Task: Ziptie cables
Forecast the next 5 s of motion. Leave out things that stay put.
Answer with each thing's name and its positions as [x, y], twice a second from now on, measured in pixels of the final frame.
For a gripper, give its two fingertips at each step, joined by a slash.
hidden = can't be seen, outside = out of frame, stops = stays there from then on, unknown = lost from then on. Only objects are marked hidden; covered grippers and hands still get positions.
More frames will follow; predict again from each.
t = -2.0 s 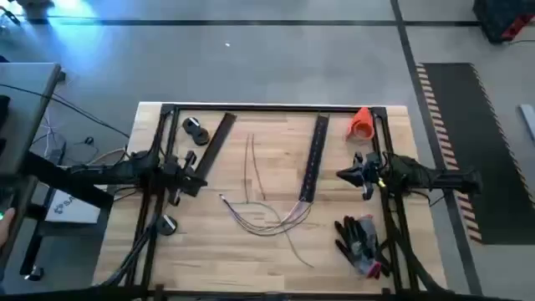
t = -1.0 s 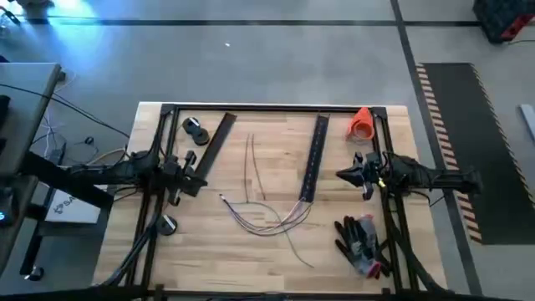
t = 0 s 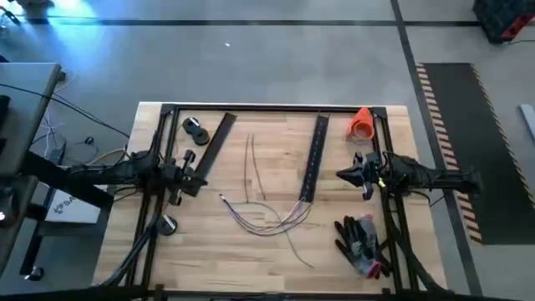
bundle of thin cables: [267, 224] [267, 224] [267, 224] [267, 224] [267, 224] [267, 224] [272, 225] [292, 208] [289, 206] [287, 203] [280, 200]
left gripper: [207, 184]/[207, 182] [206, 182]/[206, 180] [206, 162]/[206, 160] [221, 178]/[221, 176] [222, 192]/[224, 184] [222, 206]/[227, 193] [225, 199]/[227, 196] [252, 193]/[254, 190] [256, 185]/[258, 182] [260, 176]/[262, 174] [243, 201]/[244, 198]
right gripper: [336, 175]/[336, 173] [338, 165]/[338, 163] [357, 134]/[359, 132] [349, 140]/[350, 138] [344, 144]/[345, 143] [339, 149]/[340, 147] [339, 150]/[339, 147] [339, 150]/[340, 148] [300, 168]/[306, 157] [261, 185]/[271, 166] [272, 185]/[276, 173]

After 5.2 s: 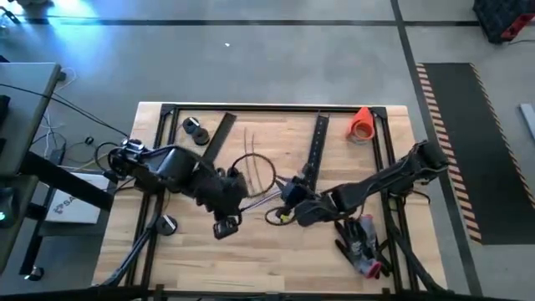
bundle of thin cables: [278, 199] [281, 206] [283, 205] [279, 207] [277, 211] [275, 209] [275, 205] [275, 200] [275, 202] stops
left gripper: [237, 211]/[237, 207] [233, 213]/[233, 210] [237, 204]/[237, 201] [232, 207]/[232, 203] [228, 211]/[228, 207] [251, 207]/[251, 194] [263, 206]/[263, 193] [272, 207]/[274, 195] [254, 212]/[258, 200] [234, 207]/[237, 196] [255, 209]/[255, 196]
right gripper: [277, 185]/[278, 176] [302, 205]/[303, 201] [308, 206]/[309, 201] [305, 207]/[306, 204] [293, 210]/[294, 207] [289, 205]/[290, 202] [286, 199]/[288, 196] [284, 193]/[285, 189] [285, 195]/[286, 192] stops

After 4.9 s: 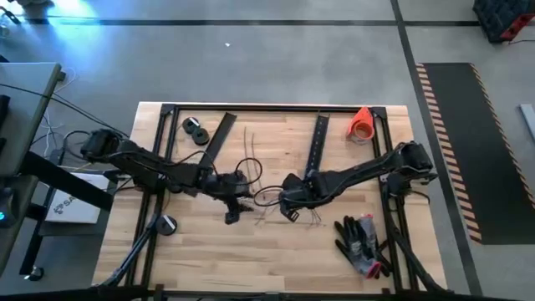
left gripper: [253, 210]/[254, 196] [260, 206]/[257, 193] [257, 209]/[255, 194] [247, 216]/[248, 199] [248, 220]/[250, 203] [255, 222]/[256, 206] [250, 219]/[251, 206] [241, 214]/[241, 206] [248, 216]/[248, 211] [250, 212]/[250, 208] [237, 209]/[236, 206]
right gripper: [283, 198]/[284, 195] [283, 200]/[285, 196] [289, 202]/[291, 196] [298, 205]/[300, 195] [302, 211]/[306, 198] [301, 220]/[308, 205] [304, 229]/[311, 213] [316, 219]/[322, 207] [318, 216]/[321, 207] [314, 215]/[317, 209] [311, 216]/[314, 210]

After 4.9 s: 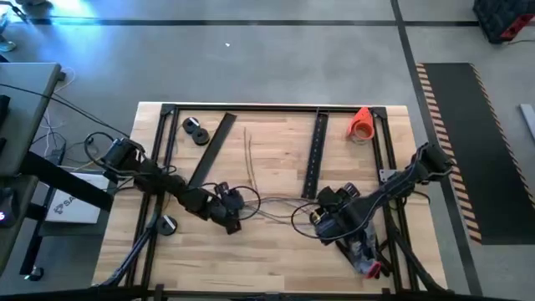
brown zip tie: [247, 161] [245, 160] [243, 160] [243, 160] [243, 160] [243, 160] [251, 163] [263, 169] [263, 176] [262, 190] [262, 203]
brown zip tie: [252, 168] [249, 169] [246, 171] [246, 171] [246, 171] [245, 171] [248, 175] [253, 182] stops
left gripper: [239, 208]/[238, 205] [230, 212]/[229, 209] [222, 216]/[221, 212] [222, 217]/[221, 212] [237, 210]/[238, 198] [241, 188]/[243, 178] [239, 186]/[240, 181] [242, 186]/[242, 183] [246, 191]/[246, 188] [246, 204]/[246, 201] [246, 217]/[246, 214]
right gripper: [313, 216]/[316, 210] [301, 219]/[304, 209] [288, 222]/[293, 209] [277, 212]/[280, 202] [297, 218]/[304, 206] [301, 218]/[308, 205] [301, 217]/[308, 204] [301, 217]/[308, 204] [293, 217]/[299, 204] [274, 217]/[278, 205] [256, 217]/[257, 207]

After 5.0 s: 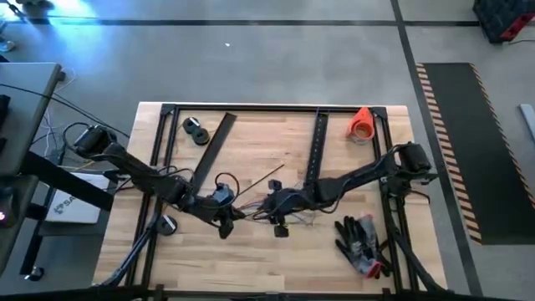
brown zip tie: [262, 203] [262, 206] [262, 211] [261, 222] [261, 232] [262, 232] [235, 237] [229, 241] hidden hidden hidden
left gripper: [246, 217]/[246, 214] [246, 217]/[246, 214] [245, 217]/[245, 214] [244, 215]/[244, 211] [243, 214]/[242, 209] [232, 230]/[231, 222] [230, 229]/[229, 222] [229, 230]/[228, 221] [228, 233]/[227, 223] [226, 234]/[226, 226] [224, 236]/[224, 229]
right gripper: [256, 217]/[257, 207] [255, 215]/[255, 209] [255, 217]/[255, 214] [254, 224]/[254, 221] [252, 231]/[252, 228] [257, 243]/[257, 241] [230, 242]/[229, 239] [223, 245]/[223, 242] [230, 244]/[229, 240] [242, 238]/[241, 236] [253, 233]/[253, 231]

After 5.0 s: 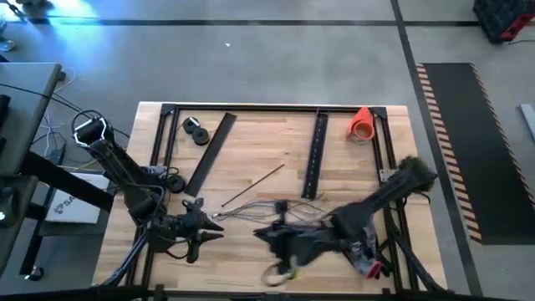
brown zip tie: hidden hidden [287, 253] [285, 253] [285, 255] [277, 250] [265, 248] [257, 234] [269, 223] [268, 223] [269, 216]
left gripper: [224, 236]/[224, 229] [224, 232]/[223, 221] [224, 227]/[222, 214] [224, 220]/[221, 209] [225, 218]/[224, 210] [228, 218]/[228, 213] [231, 218]/[231, 214] [232, 218]/[232, 215] [235, 217]/[235, 213] stops
right gripper: [253, 233]/[253, 231] [267, 243]/[266, 239] [280, 253]/[279, 248] [283, 256]/[283, 252] [283, 258]/[283, 254] [275, 254]/[274, 249] [260, 257]/[259, 253] [246, 247]/[246, 243] [257, 236]/[257, 232] [257, 237]/[257, 234] [257, 227]/[257, 224]

